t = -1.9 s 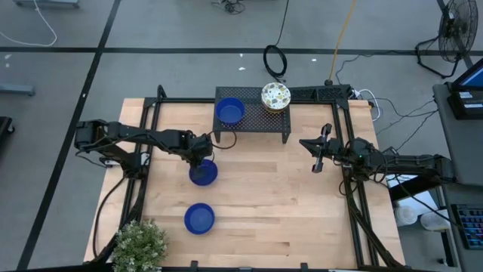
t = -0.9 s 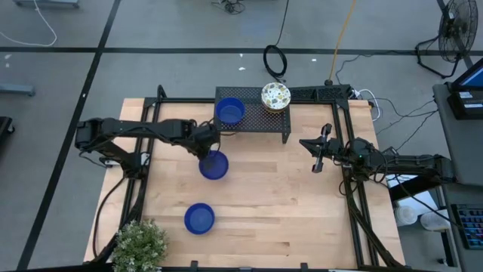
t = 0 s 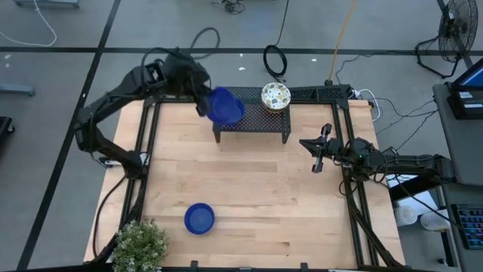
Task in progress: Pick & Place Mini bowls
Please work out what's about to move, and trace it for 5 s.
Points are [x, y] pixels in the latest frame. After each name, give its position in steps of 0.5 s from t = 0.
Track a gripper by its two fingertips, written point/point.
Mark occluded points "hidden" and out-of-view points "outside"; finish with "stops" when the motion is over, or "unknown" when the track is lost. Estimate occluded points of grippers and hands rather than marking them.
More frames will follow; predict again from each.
blue mini bowl: [220, 105] [223, 88] [228, 103] [230, 108] stops
robot's left gripper: [214, 91]/[214, 91] [215, 77]/[215, 77] [220, 92]/[220, 92] [223, 97]/[224, 98] [219, 92]/[222, 94] [226, 77]/[226, 79] [230, 85]/[230, 85] [226, 97]/[226, 97] [225, 103]/[225, 103] [224, 100]/[224, 100] [222, 87]/[222, 87]

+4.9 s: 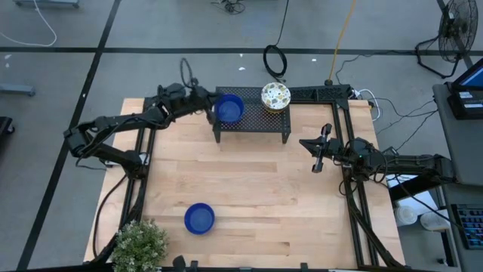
blue mini bowl: [199, 218] [199, 218] [199, 218] [199, 218] [199, 218] [199, 218] hidden hidden [223, 182] stops
robot's left gripper: [224, 93]/[224, 93] [225, 94]/[225, 94] [227, 89]/[227, 89] [233, 126]/[233, 126] [213, 162]/[213, 163] [213, 186]/[214, 194] [208, 203]/[209, 212] [212, 189]/[212, 199] [217, 157]/[219, 166] [217, 164]/[219, 173] [218, 169]/[220, 177]

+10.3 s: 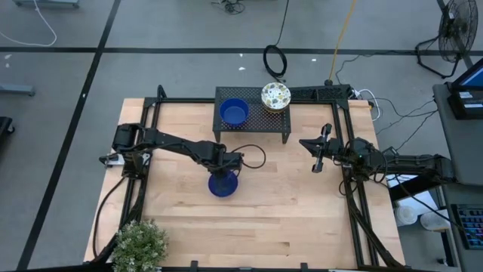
blue mini bowl: [223, 184] [221, 181] [226, 154] [230, 117] [233, 90] [232, 104] [231, 109] stops
robot's left gripper: [222, 171]/[222, 172] [221, 170]/[221, 170] [223, 143]/[223, 143] [219, 101]/[219, 101] [225, 79]/[226, 80] [223, 95]/[224, 96] [223, 97]/[224, 98] [223, 80]/[228, 87] [191, 50]/[197, 60] [129, 67]/[137, 80] [137, 98]/[146, 106]

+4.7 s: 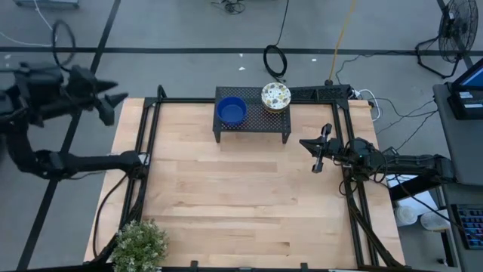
robot's left gripper: [122, 80]/[130, 90] [155, 100]/[164, 107] [153, 93]/[163, 100] [161, 109]/[168, 114] [188, 132]/[189, 141] [189, 135]/[193, 146] [191, 140]/[195, 151] stops

